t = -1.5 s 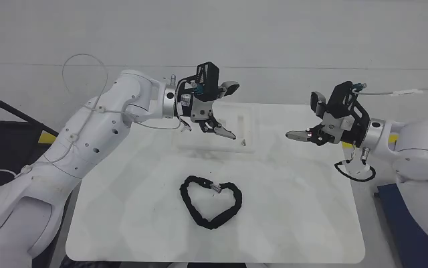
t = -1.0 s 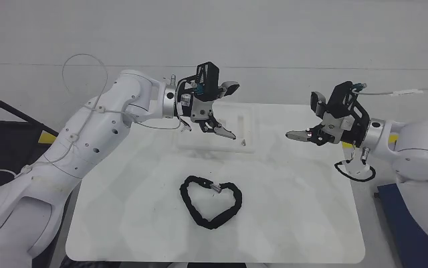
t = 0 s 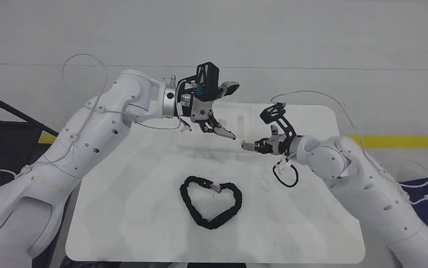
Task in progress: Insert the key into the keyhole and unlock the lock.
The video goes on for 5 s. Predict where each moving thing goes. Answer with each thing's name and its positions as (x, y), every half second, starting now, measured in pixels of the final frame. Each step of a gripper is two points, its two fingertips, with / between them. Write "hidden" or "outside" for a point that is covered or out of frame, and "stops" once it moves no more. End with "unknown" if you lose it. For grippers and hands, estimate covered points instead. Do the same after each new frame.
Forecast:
small metal key: (243, 142) hidden hidden hidden hidden hidden hidden hidden (257, 133) (269, 133) (277, 132)
robot's right gripper: (242, 147)/(269, 132) (231, 150)/(262, 137) (230, 150)/(261, 137) (229, 150)/(260, 137) (230, 147)/(250, 139) (237, 143)/(246, 140) (242, 142)/(243, 142) (244, 138)/(245, 138) (254, 132)/(255, 132) (272, 132)/(272, 132) (285, 127)/(285, 127)

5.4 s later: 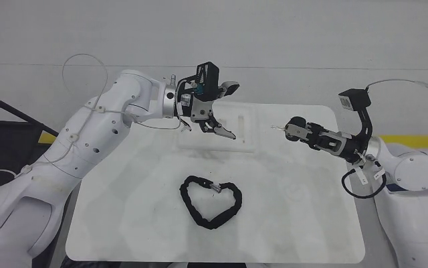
small metal key: (280, 128) (280, 128) (280, 128) (280, 128) (280, 128) (280, 128) (280, 128) (280, 128) (280, 128) (280, 128) (274, 137)
robot's left gripper: (238, 85)/(234, 139) (234, 91)/(233, 143) (230, 130)/(226, 175) (220, 153)/(211, 193) (217, 161)/(205, 200) (224, 158)/(216, 199) (215, 163)/(208, 204) (215, 166)/(209, 206) (217, 177)/(215, 193) (218, 184)/(218, 185) (227, 174)/(227, 175)

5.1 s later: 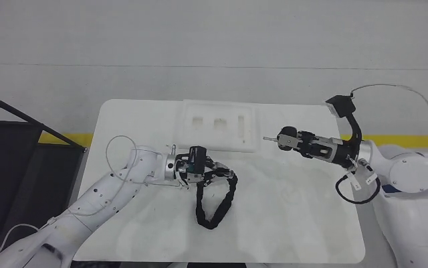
small metal key: (272, 139) (268, 160) (273, 164) (273, 164) (275, 167) (270, 168) (267, 170) (271, 164) (270, 164) (269, 167) (268, 173)
black chain lock: (216, 196) (232, 181) (235, 176) (238, 171) (243, 167) (252, 172) (253, 169) (253, 171) (252, 172) (250, 172) (247, 174)
robot's left gripper: (229, 172)/(229, 174) (240, 171)/(240, 173) (241, 164)/(241, 166) (244, 162)/(244, 164) (249, 159)/(249, 161) (260, 160)/(260, 162) (261, 161)/(261, 163) (260, 163)/(260, 164) (259, 162)/(260, 164) (259, 162)/(259, 163) (253, 169)/(253, 171)
robot's right gripper: (277, 137)/(277, 137) (271, 158)/(271, 158) (277, 162)/(277, 161) (277, 162)/(277, 161) (279, 165)/(279, 164) (275, 167)/(275, 166) (270, 168)/(270, 168) (275, 161)/(275, 161) (274, 163)/(274, 163) (272, 166)/(273, 166) (270, 174)/(271, 173)

